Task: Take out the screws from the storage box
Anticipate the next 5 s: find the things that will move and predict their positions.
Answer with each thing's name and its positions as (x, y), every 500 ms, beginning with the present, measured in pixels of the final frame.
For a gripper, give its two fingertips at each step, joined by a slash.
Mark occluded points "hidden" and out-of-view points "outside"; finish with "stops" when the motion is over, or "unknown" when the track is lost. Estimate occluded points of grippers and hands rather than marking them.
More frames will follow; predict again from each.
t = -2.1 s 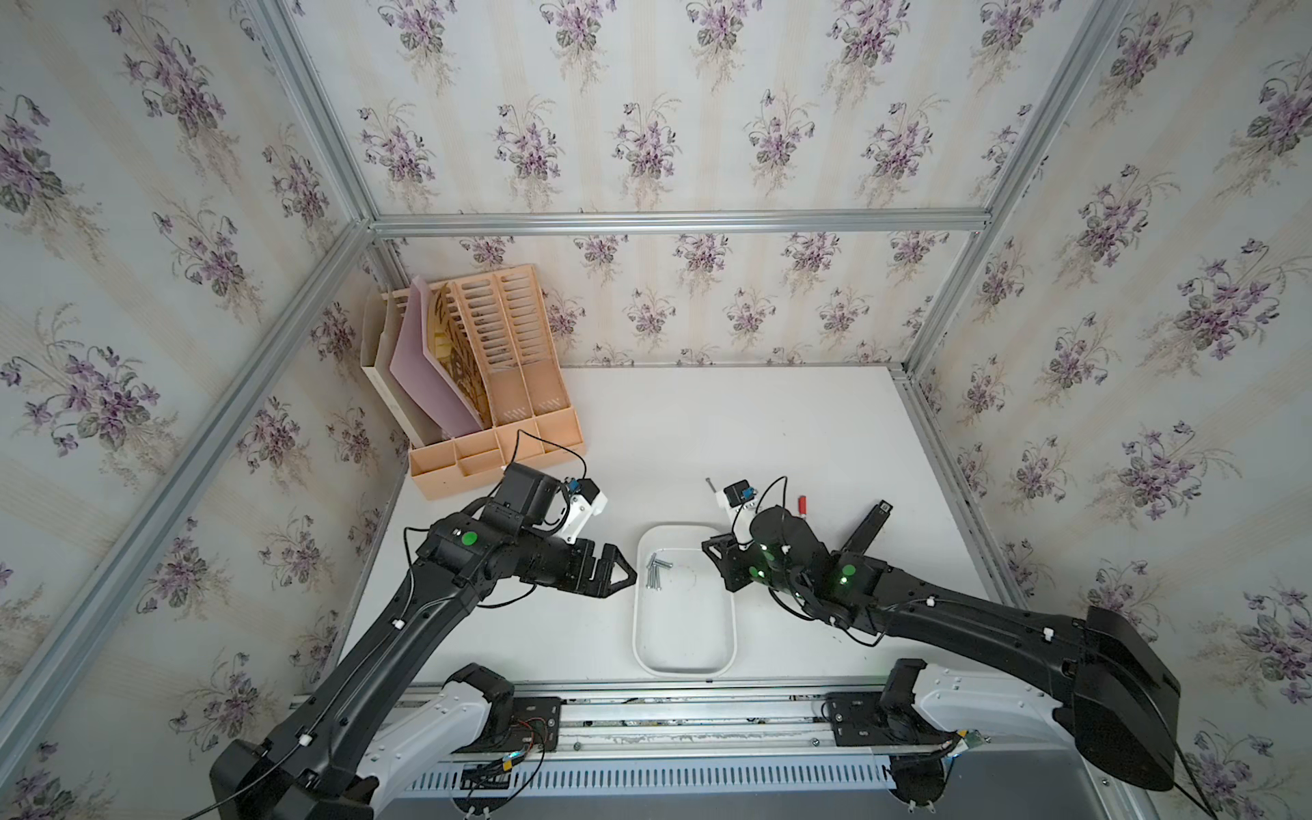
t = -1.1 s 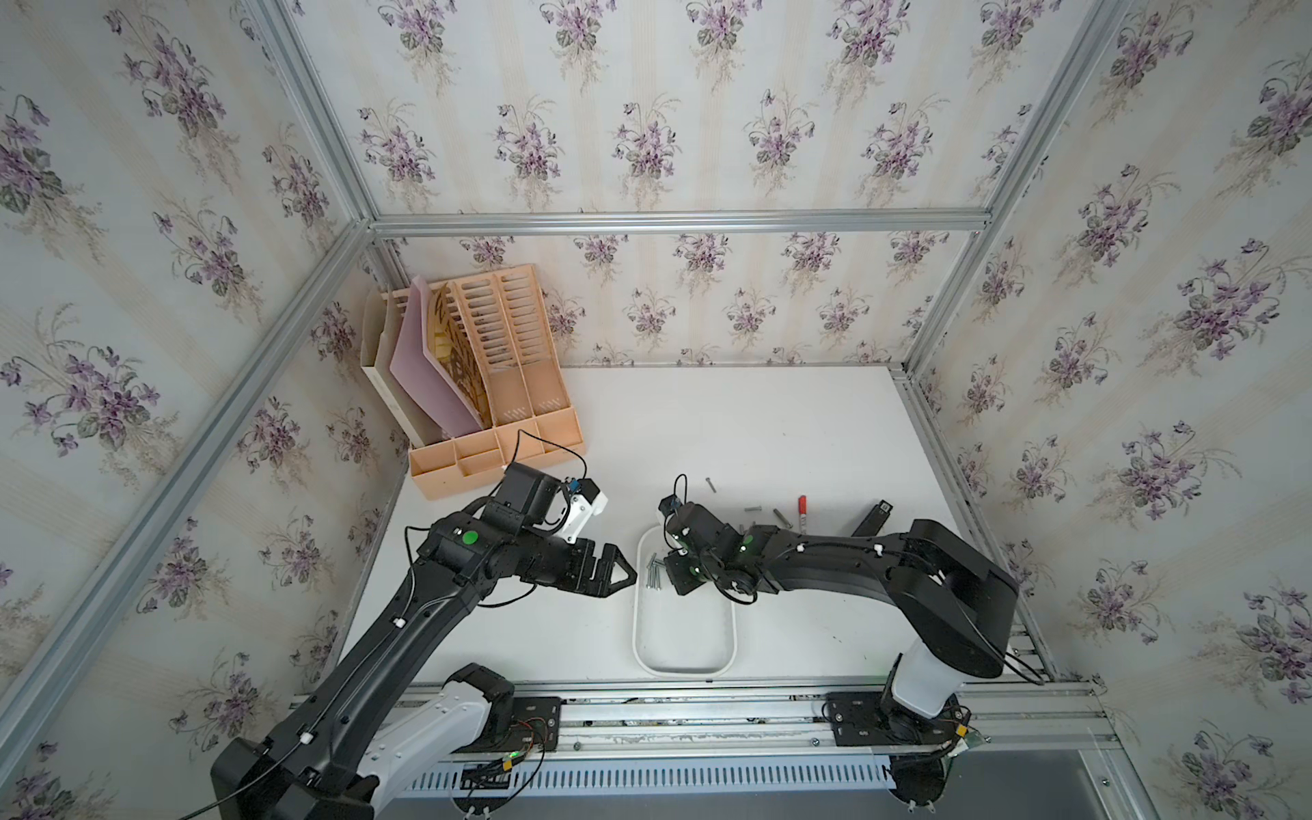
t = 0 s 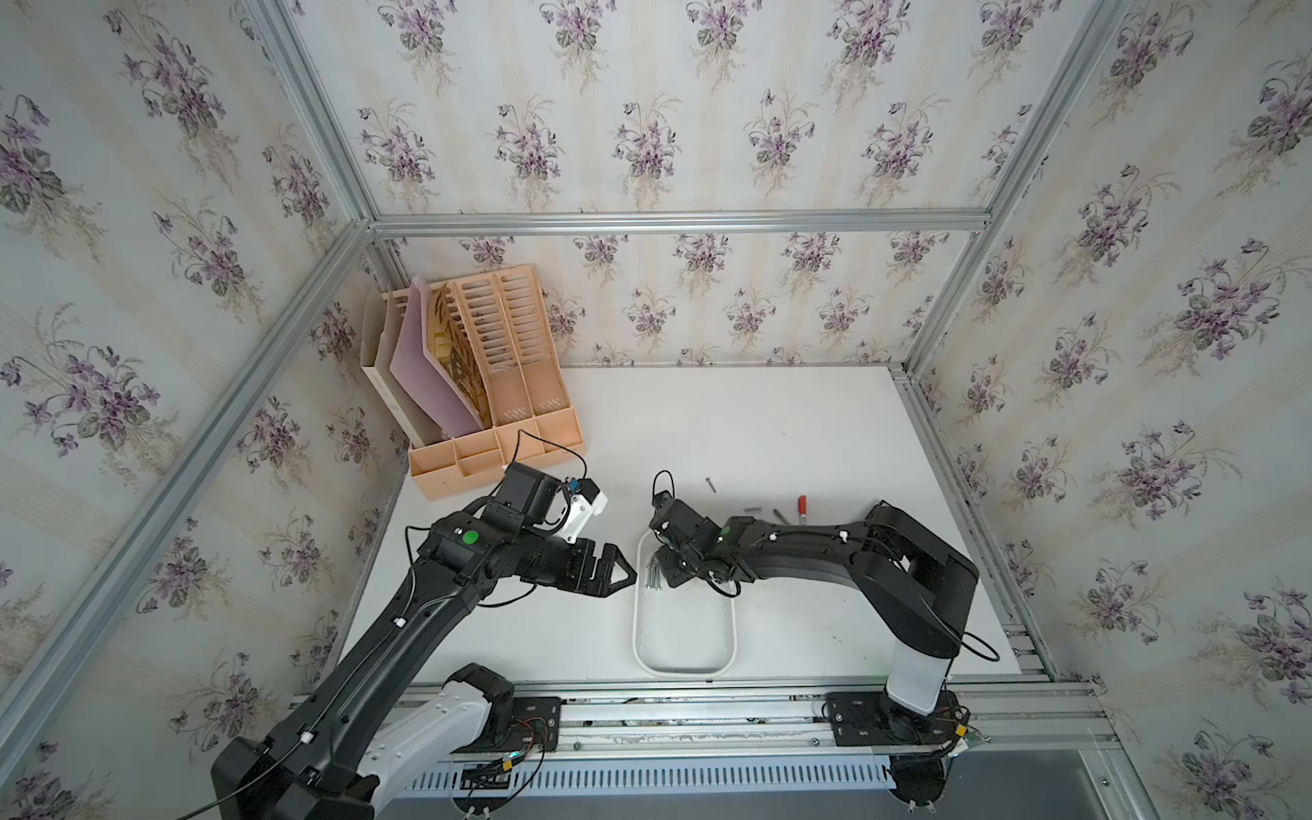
small grey screw: hidden hidden hidden (697, 534) (736, 512) hidden hidden hidden hidden hidden hidden
robot's right gripper: (665, 561)/(677, 555) (668, 559)/(669, 559) (678, 553)/(679, 553) (703, 533)/(704, 533) (752, 514)/(753, 514) (787, 531)/(788, 531) (779, 536)/(780, 536) (773, 530)/(780, 531) (733, 527)/(743, 526) (678, 558)/(686, 553) (665, 572)/(675, 565)

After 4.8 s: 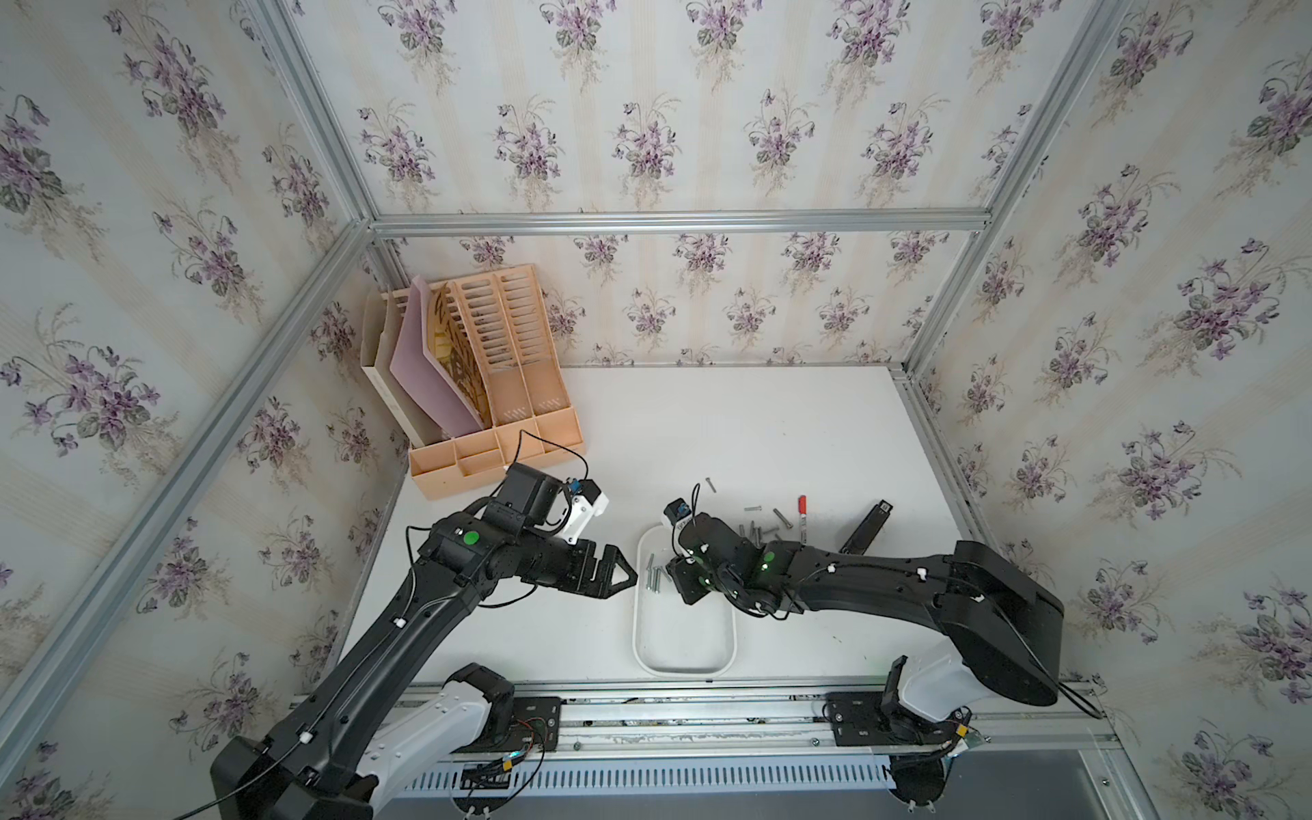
robot's right gripper: (668, 569)/(678, 562) (665, 577)/(674, 570) (667, 572)/(671, 569) (676, 568)/(677, 567) (714, 533)/(715, 532) (766, 514)/(767, 514) (764, 527)/(765, 527) (761, 535)/(762, 535) (761, 532)/(767, 533) (719, 534)/(730, 531) (672, 563)/(681, 558)

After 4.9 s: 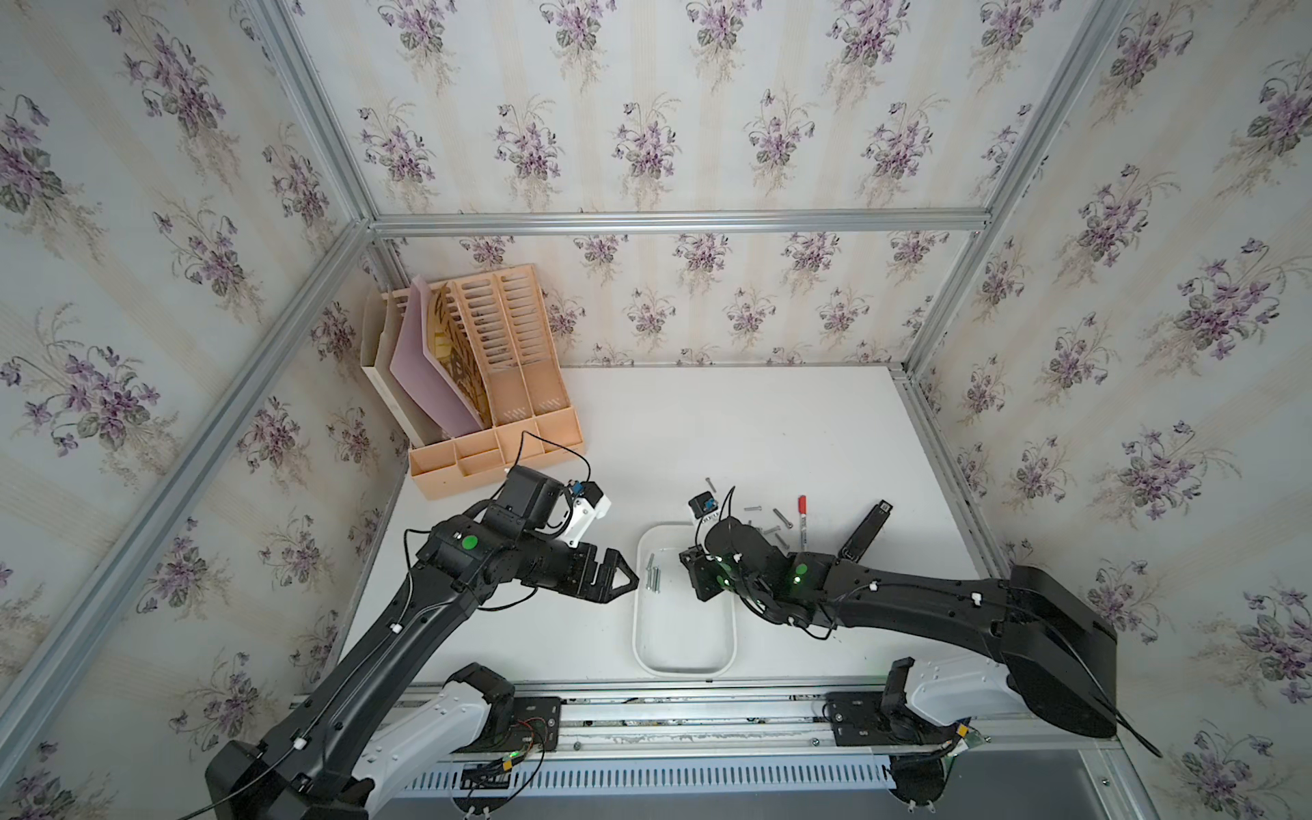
robot's right gripper: (680, 558)/(689, 553) (654, 586)/(661, 581) (653, 586)/(660, 582) (662, 576)/(663, 575) (675, 571)/(677, 570) (680, 560)/(691, 555) (693, 559)/(695, 558) (728, 523)/(731, 522) (769, 529)/(771, 529) (765, 534)/(767, 534) (759, 533)/(769, 535)

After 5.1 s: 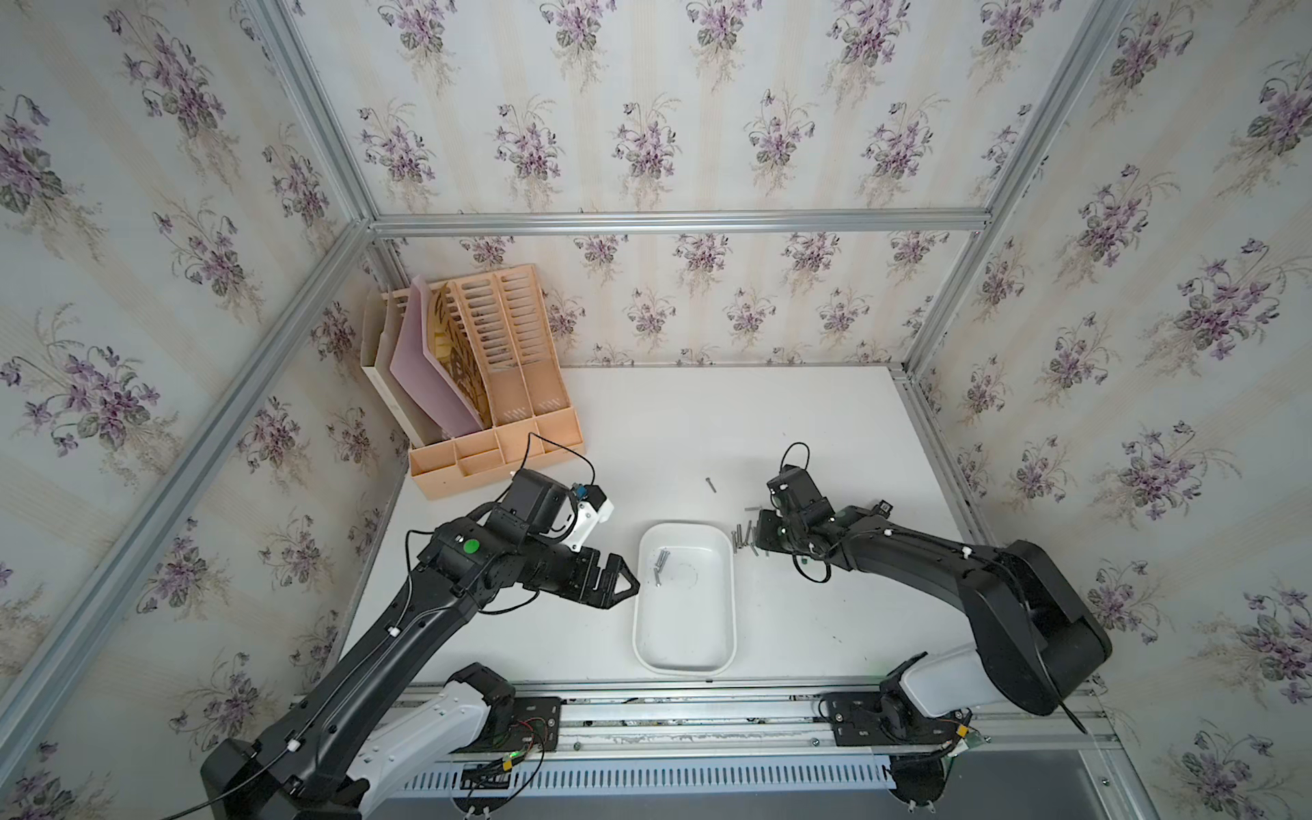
robot's right gripper: (760, 531)/(769, 532) (719, 533)/(730, 530) (660, 572)/(669, 566) (651, 585)/(660, 578) (652, 575)/(655, 573) (678, 562)/(679, 561) (735, 518)/(737, 518) (767, 528)/(768, 528) (770, 540)/(771, 540) (767, 534)/(776, 535) (716, 530)/(726, 528)

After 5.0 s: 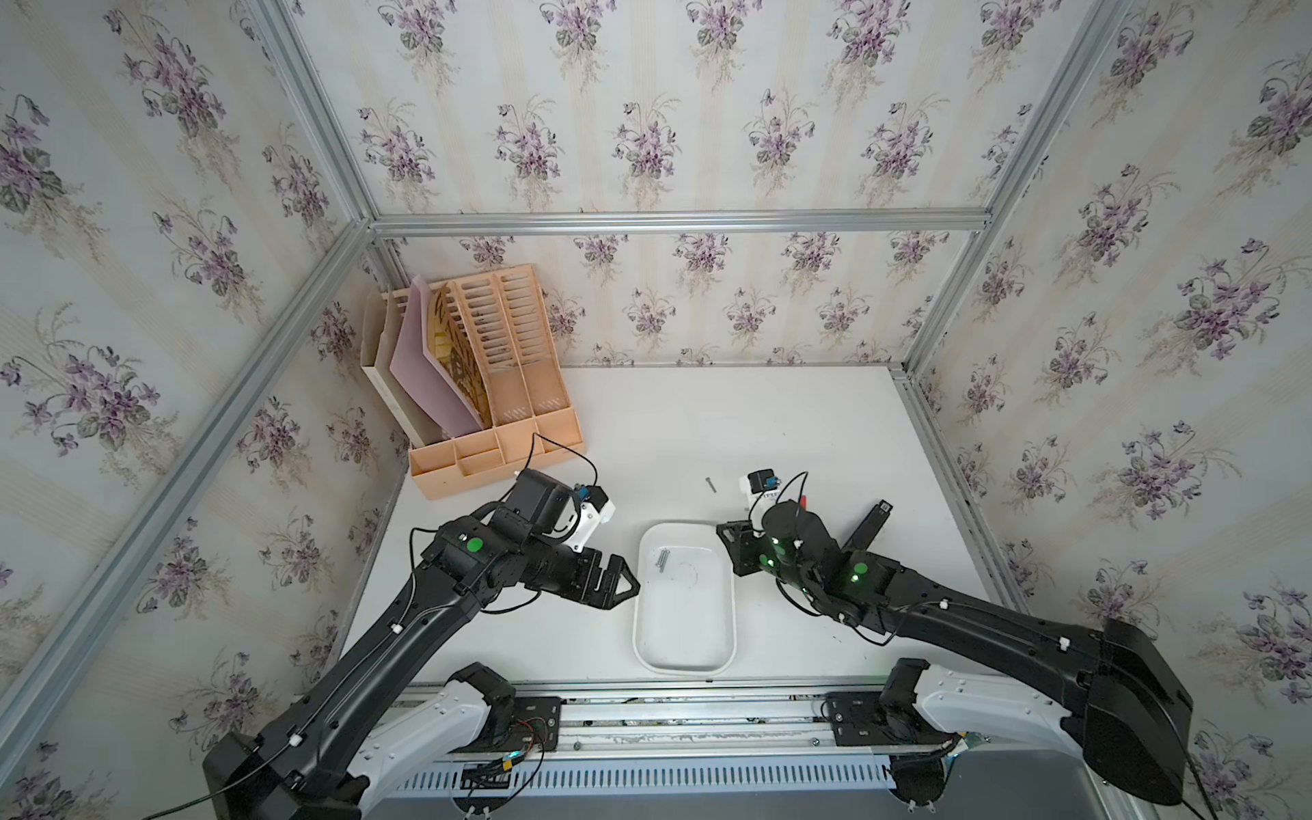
robot's right gripper: (716, 530)/(726, 528) (657, 556)/(665, 553) (662, 562)/(670, 559) (663, 562)/(672, 559) (656, 554)/(667, 550) (666, 549)/(668, 548) (657, 540)/(670, 537) (667, 543)/(673, 542) (674, 541)/(674, 541) (674, 547)/(683, 546) (669, 556)/(680, 555)

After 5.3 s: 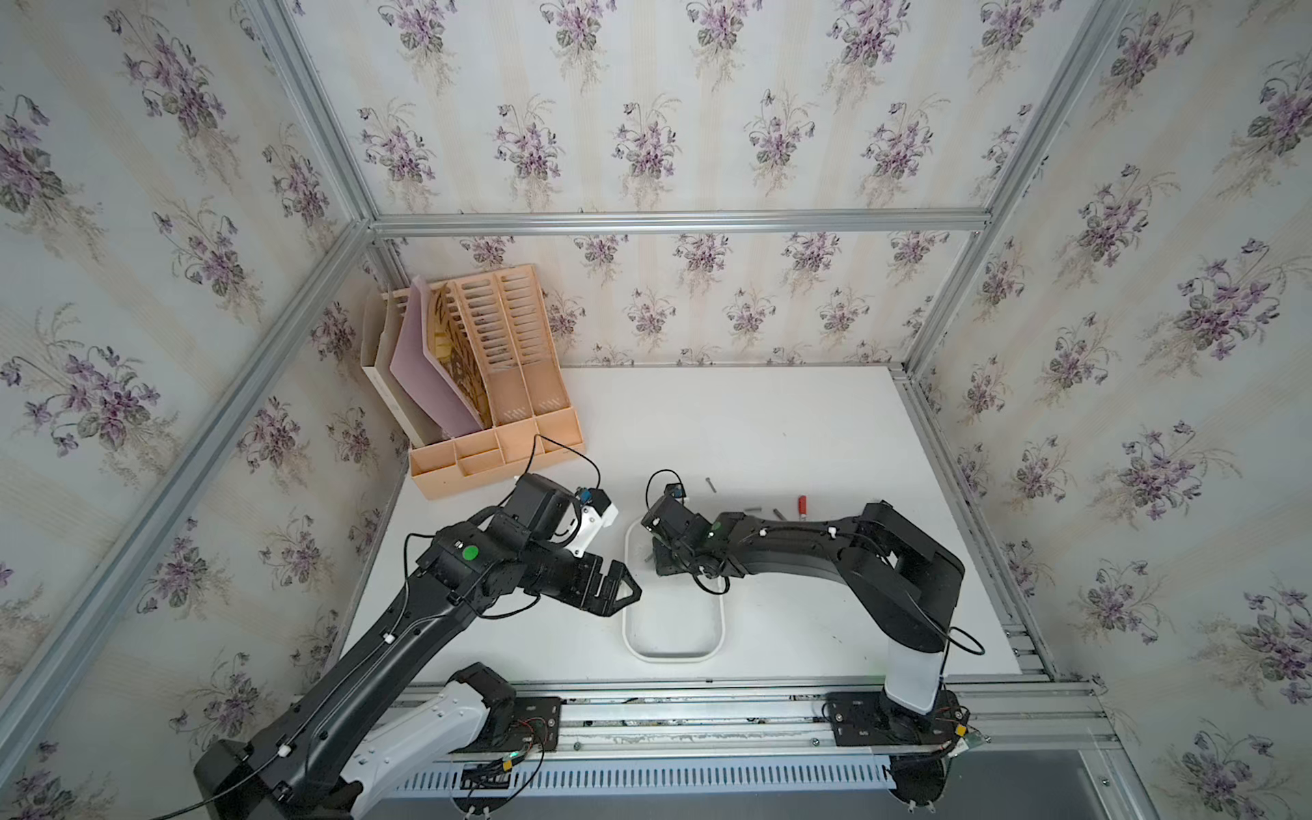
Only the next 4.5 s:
robot's right gripper: (664, 555)/(672, 554) (667, 559)/(681, 557) (662, 571)/(676, 570) (653, 565)/(668, 564) (661, 554)/(662, 554) (669, 534)/(670, 534) (747, 501)/(748, 501) (765, 518)/(766, 519) stops

